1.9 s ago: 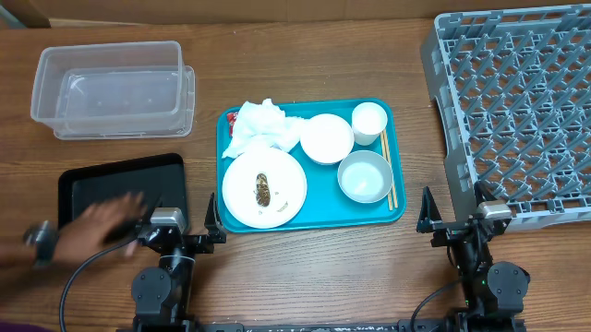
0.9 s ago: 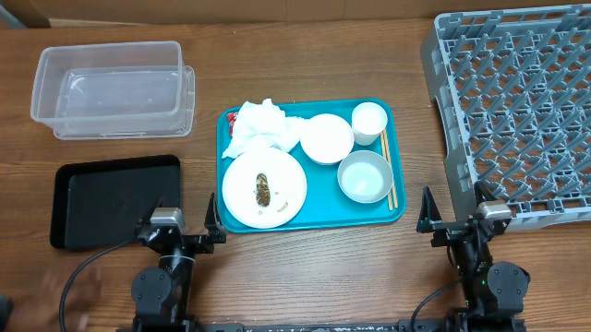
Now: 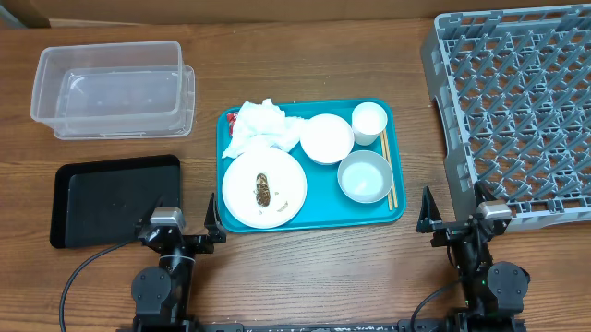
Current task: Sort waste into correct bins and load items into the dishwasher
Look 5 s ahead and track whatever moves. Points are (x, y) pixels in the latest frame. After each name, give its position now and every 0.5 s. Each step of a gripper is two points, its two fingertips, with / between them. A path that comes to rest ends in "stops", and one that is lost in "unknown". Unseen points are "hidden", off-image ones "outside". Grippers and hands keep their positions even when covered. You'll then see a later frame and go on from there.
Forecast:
robot's left gripper: (165, 196)/(213, 195) (165, 196)/(213, 195) (165, 196)/(213, 195) (165, 196)/(213, 195) (165, 196)/(213, 195) (165, 196)/(213, 195) (165, 196)/(213, 195) (193, 193)/(233, 199) (221, 193)/(250, 217) (209, 171)/(250, 173) (278, 188)/(326, 198)

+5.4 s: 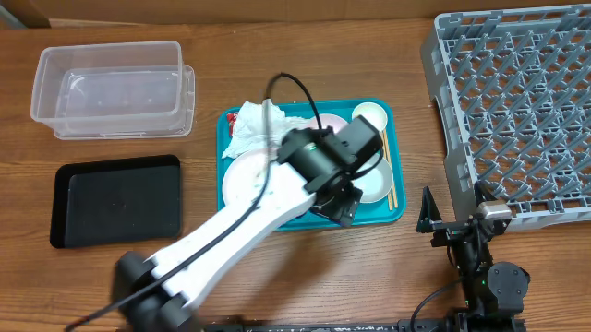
robot's left gripper: (292, 190)/(340, 209) (298, 200)/(337, 215) (282, 192)/(323, 204) (279, 189)/(323, 197) (290, 184)/(321, 192) (295, 197)/(317, 202) (297, 201)/(313, 204) (300, 199)/(308, 200) (302, 200)/(302, 200) (298, 206)/(298, 206) (297, 202)/(297, 202)

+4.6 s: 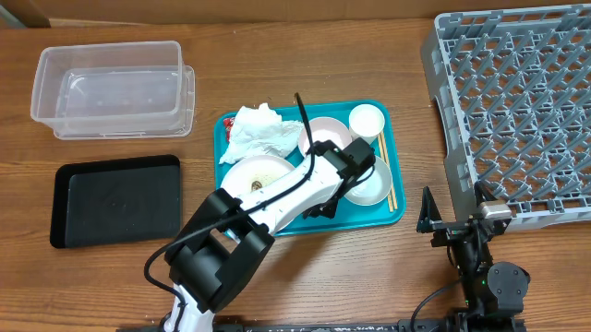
large white plate: (261, 195) (256, 189) (212, 182) (181, 178) (167, 180) (152, 181) (138, 176) (124, 172) (120, 165) (145, 164) (210, 174)
brown food scrap: (259, 196) (252, 192) hidden hidden hidden (142, 203) (131, 211) (120, 220) (114, 225) stops
white rice: (263, 196) (258, 190) (215, 183) (182, 180) (164, 184) (148, 188) (140, 194) (133, 199) (128, 202) stops
robot's left gripper: (300, 205)/(300, 205) (297, 198)/(297, 199) (255, 171)/(255, 171) (214, 153)/(214, 152) (188, 149)/(188, 148) (165, 143)/(166, 142) (130, 141)/(130, 141) (102, 146)/(102, 145) (102, 142)/(102, 142) (120, 143)/(120, 143) (242, 166)/(242, 166)

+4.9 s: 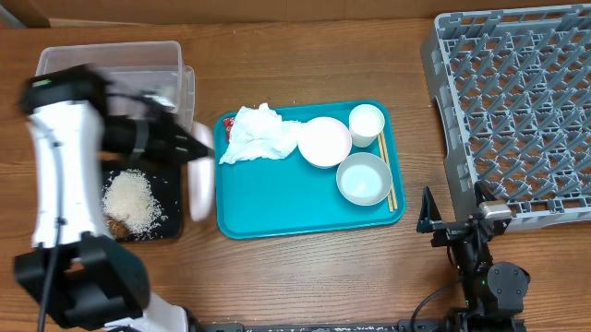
large white plate: (200, 172) (249, 183) (269, 192) (270, 197) (271, 195) stops
robot's left gripper: (216, 155)/(217, 155) (308, 186)/(308, 186) (311, 196)/(311, 196) (307, 205)/(316, 207) (296, 195)/(306, 197) (322, 213)/(322, 213) (302, 186)/(309, 187) (260, 135)/(295, 128) (262, 148)/(283, 139) (269, 149)/(274, 147) (270, 154)/(270, 154)

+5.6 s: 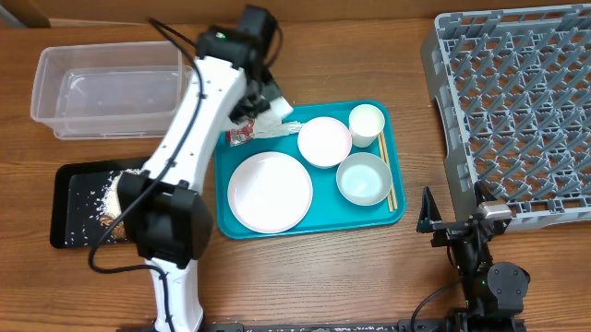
large white napkin: (259, 110) (173, 65) (126, 83) (98, 94) stops
robot's left gripper: (254, 109)/(254, 109) (157, 60)/(157, 60) (120, 81)/(151, 57) (176, 107)/(210, 86) (281, 123)/(303, 120) (261, 120)/(282, 107) (261, 133)/(282, 118) (264, 132)/(285, 117) (269, 131)/(286, 122) (272, 130)/(283, 123) (275, 138)/(275, 138)

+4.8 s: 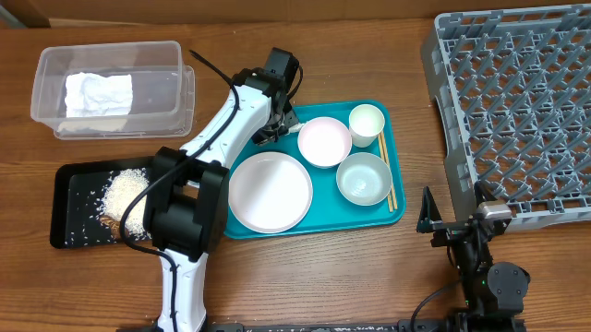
small crumpled white tissue: (276, 126) (279, 135) (278, 126) (229, 119) (181, 111) (151, 107) (151, 107) (151, 107) hidden hidden hidden
red snack wrapper: hidden hidden (252, 135) (252, 135) (252, 135) (252, 135) (252, 135) (252, 135) (242, 117) (224, 89) (207, 60)
robot's left gripper: (275, 133)/(275, 133) (281, 134)/(281, 134) (269, 118)/(269, 118) (137, 61)/(137, 61) (122, 99)/(154, 69) (212, 92)/(242, 77) (262, 139)/(295, 118) (238, 151)/(267, 126) (246, 145)/(264, 129) (263, 131)/(263, 131) (222, 55)/(222, 55)

